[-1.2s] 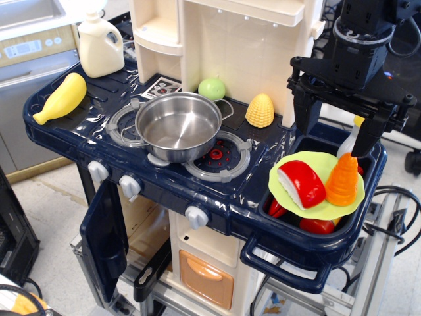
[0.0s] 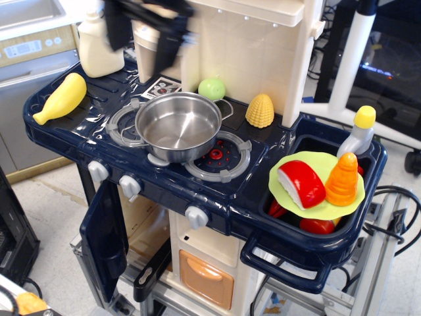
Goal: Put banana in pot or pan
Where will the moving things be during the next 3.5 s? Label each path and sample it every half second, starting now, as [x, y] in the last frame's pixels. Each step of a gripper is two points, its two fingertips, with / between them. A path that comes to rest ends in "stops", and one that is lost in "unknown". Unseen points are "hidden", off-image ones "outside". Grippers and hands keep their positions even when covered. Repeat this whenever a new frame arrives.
yellow toy banana: [63, 99] [63, 99] [63, 99] [70, 85] [76, 71] [92, 65] [146, 96] [188, 120]
black robot gripper: [116, 49]/[160, 73] [86, 61]/[124, 81] [55, 74]/[88, 88] [64, 69]/[95, 83] [72, 63]/[102, 78] [85, 61]/[115, 76] [117, 70]/[153, 86] [142, 78]/[184, 94]

